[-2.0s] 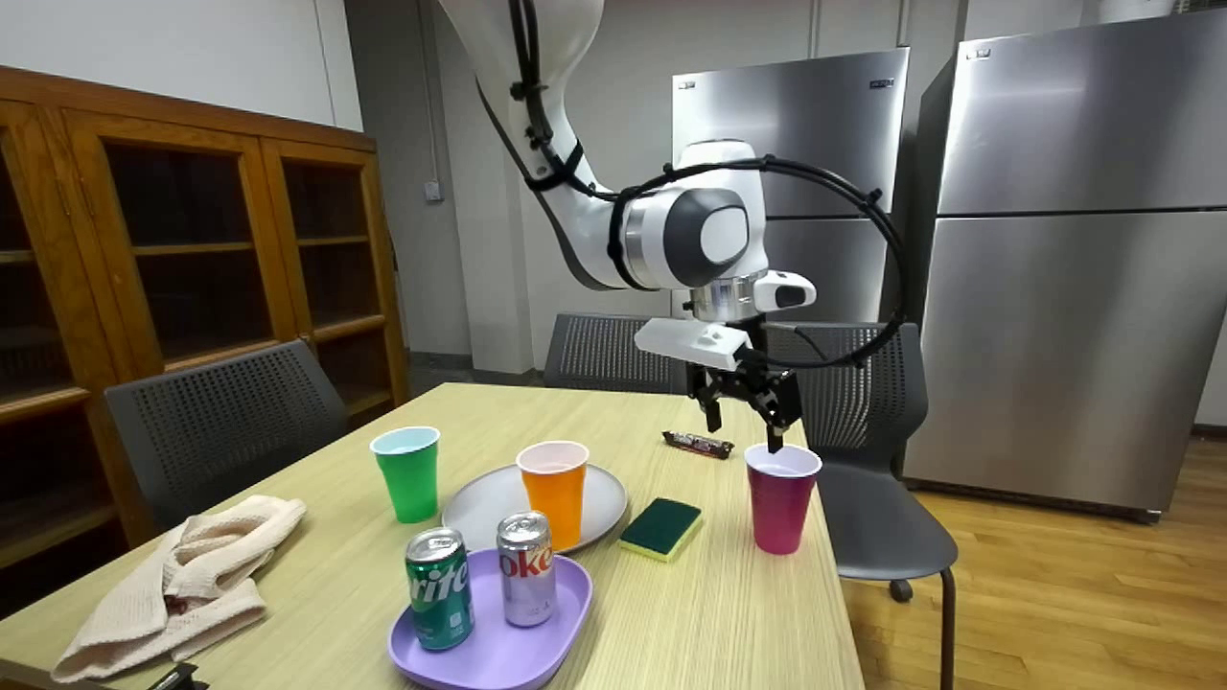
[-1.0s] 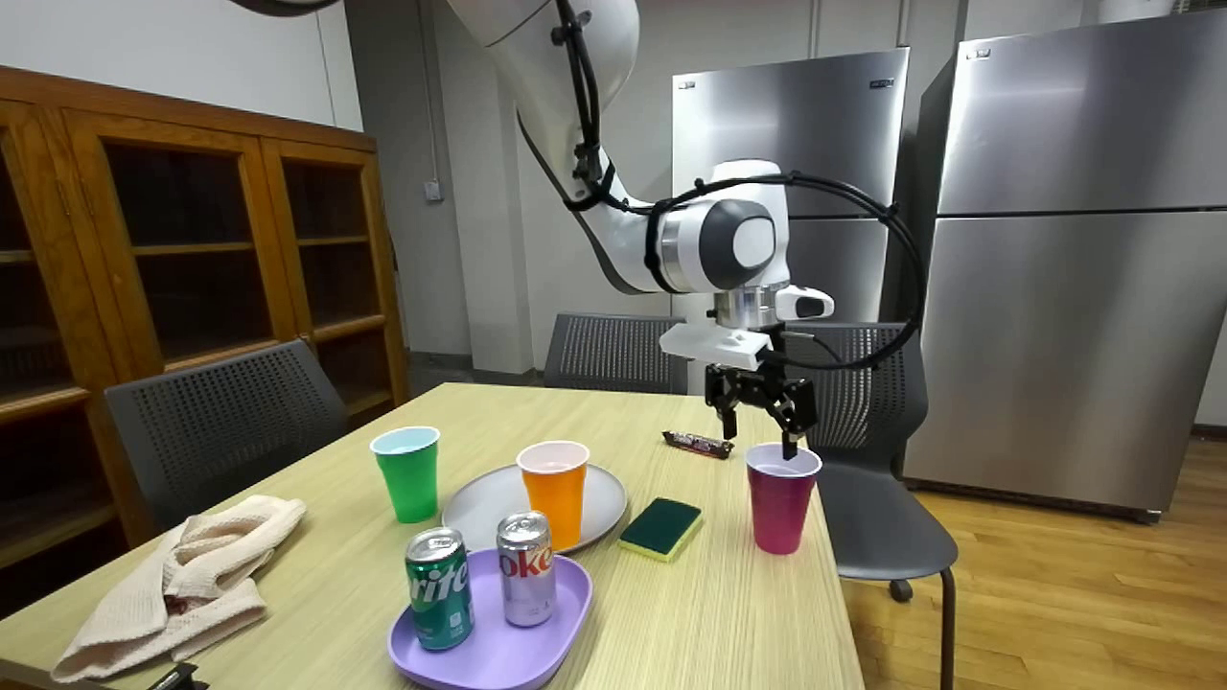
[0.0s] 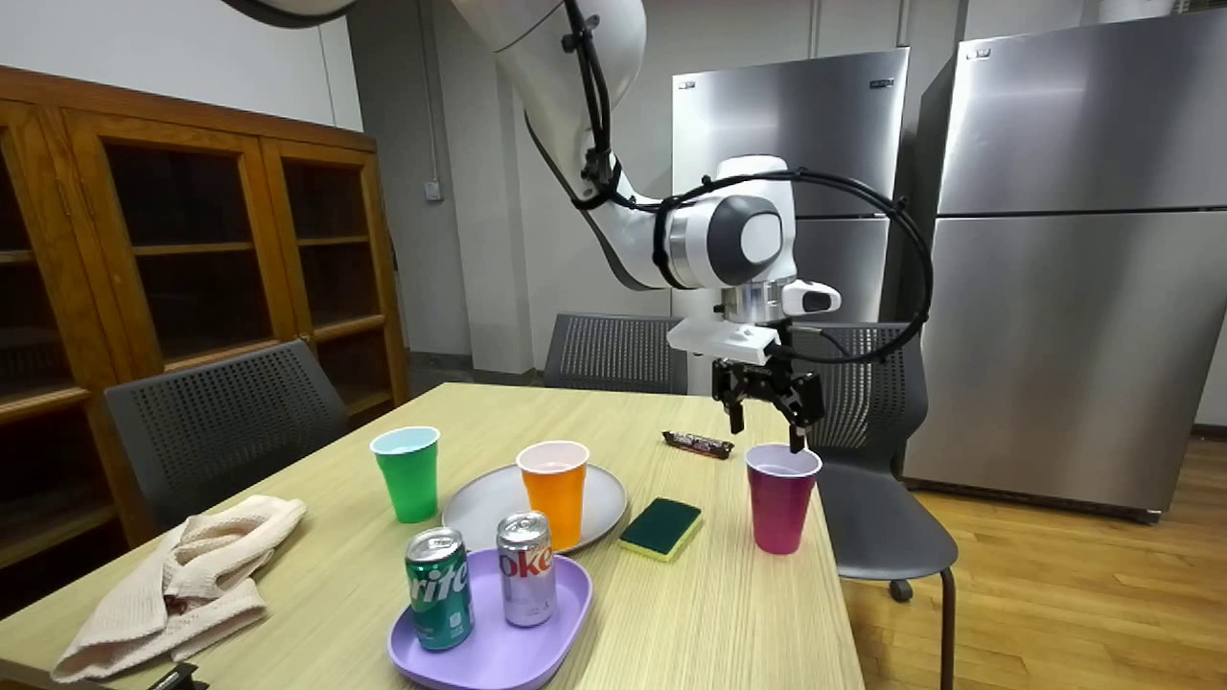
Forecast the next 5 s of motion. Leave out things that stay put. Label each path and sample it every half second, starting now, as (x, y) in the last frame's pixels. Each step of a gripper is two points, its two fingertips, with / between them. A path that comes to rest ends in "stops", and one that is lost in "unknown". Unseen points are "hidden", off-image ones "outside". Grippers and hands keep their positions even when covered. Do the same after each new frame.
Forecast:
purple plastic cup: (780, 498) (779, 498) (778, 498) (777, 498) (778, 487) (762, 452) (729, 420) (687, 408) (646, 407) (617, 415) (592, 429)
gripper: (798, 451)/(740, 435) (790, 472)/(733, 455) (775, 487)/(734, 473) (755, 498)/(747, 495) (757, 485)/(756, 485) (745, 455)/(744, 454) (709, 422)/(708, 422) (666, 411)/(665, 411) (626, 412)/(624, 412) (598, 420)/(596, 420) (569, 436)/(569, 436)

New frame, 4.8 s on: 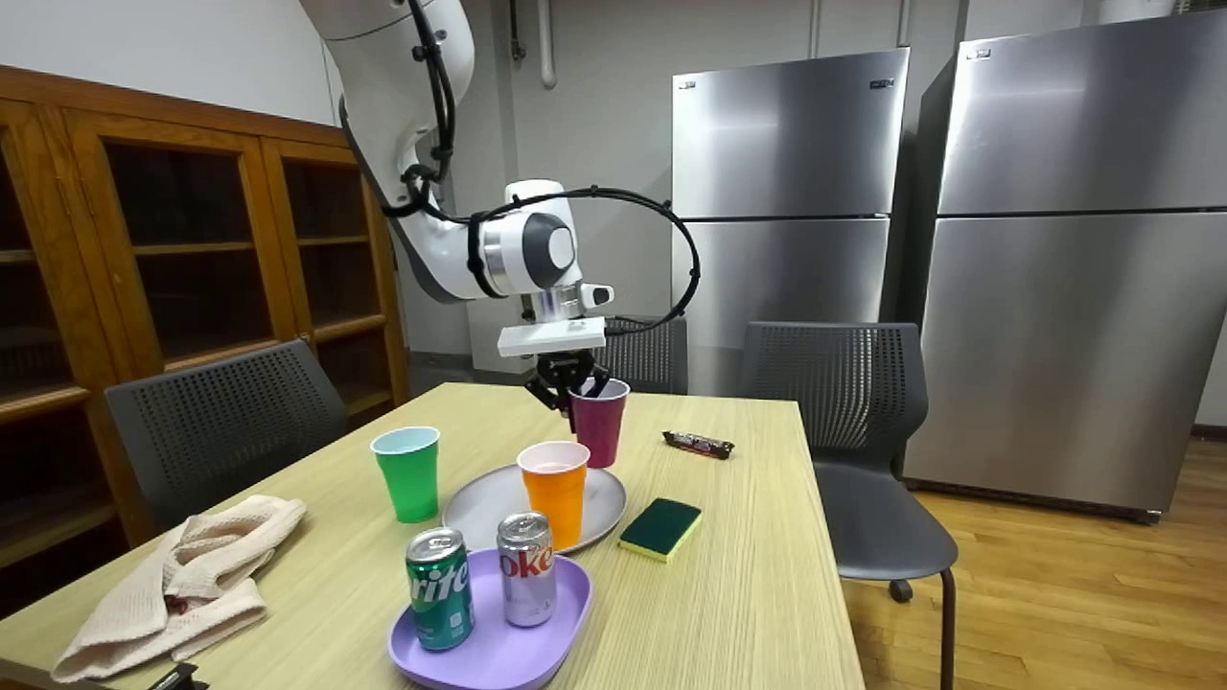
purple plastic cup: (598, 424) (584, 436) (583, 448) (584, 457) stops
gripper: (579, 431)/(578, 431) (565, 444)/(564, 444) (563, 460)/(561, 460) (571, 459)/(554, 462) (592, 436)/(545, 444) (601, 407)/(546, 415) (595, 390)/(539, 397) (594, 391)/(538, 398) (598, 374)/(543, 384) (567, 330)/(514, 343) (527, 330)/(473, 342)

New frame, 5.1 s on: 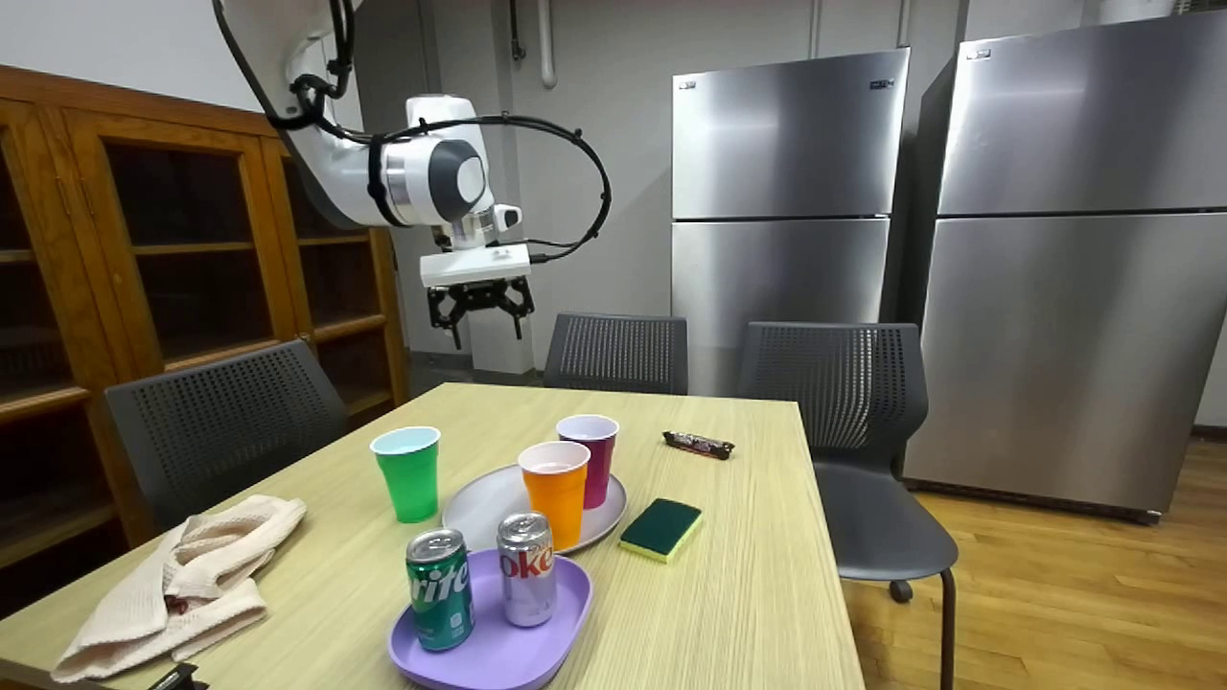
gripper: (516, 336)/(462, 347) (497, 348)/(441, 357) (482, 363)/(424, 371) (476, 381)/(416, 388) (475, 394)/(416, 405) (470, 411)/(411, 424) (469, 420)/(410, 433) (469, 427)/(410, 440) (468, 437)/(414, 450) (455, 445)/(434, 450) (441, 444)/(438, 445)

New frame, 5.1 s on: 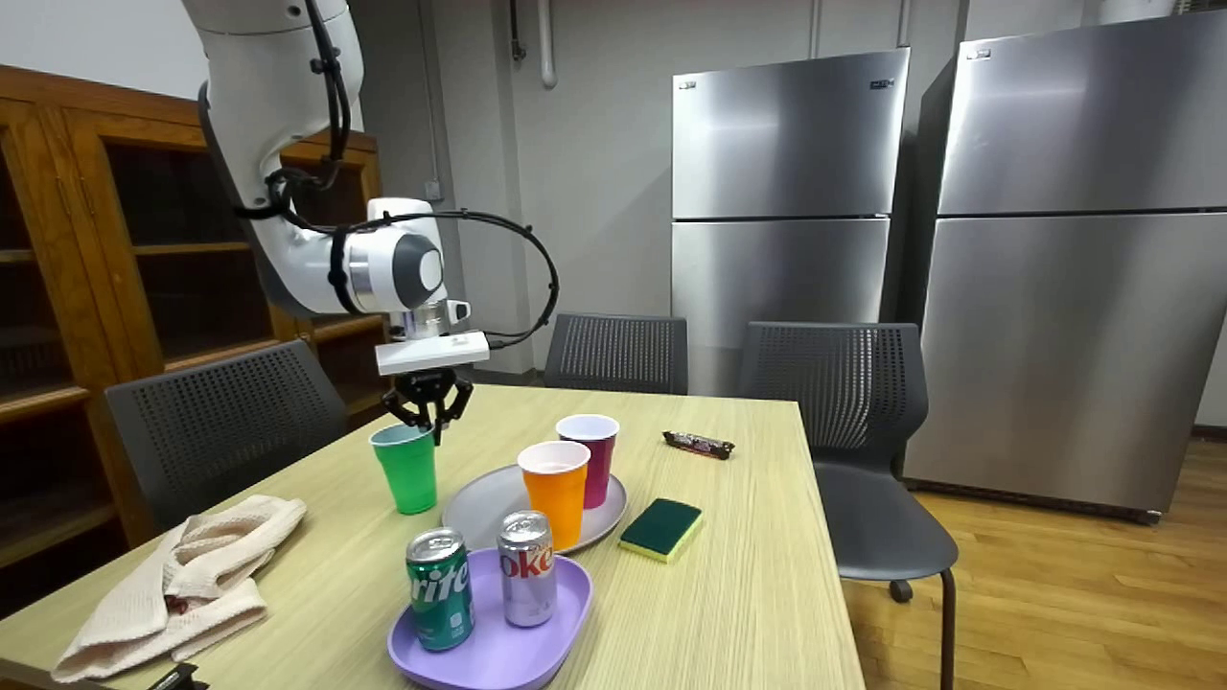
green plastic cup: (406, 468) (421, 446) (435, 425) (451, 412) (470, 429) (472, 451) (474, 465) stops
gripper: (437, 443)/(434, 444) (429, 413)/(425, 413) (454, 388)/(451, 389) (482, 389)/(479, 390) (495, 407)/(492, 408) (496, 426)/(493, 427) (499, 442)/(497, 444) (503, 446)/(495, 449) (517, 430)/(485, 446) (526, 402)/(482, 420) (535, 373)/(492, 390)

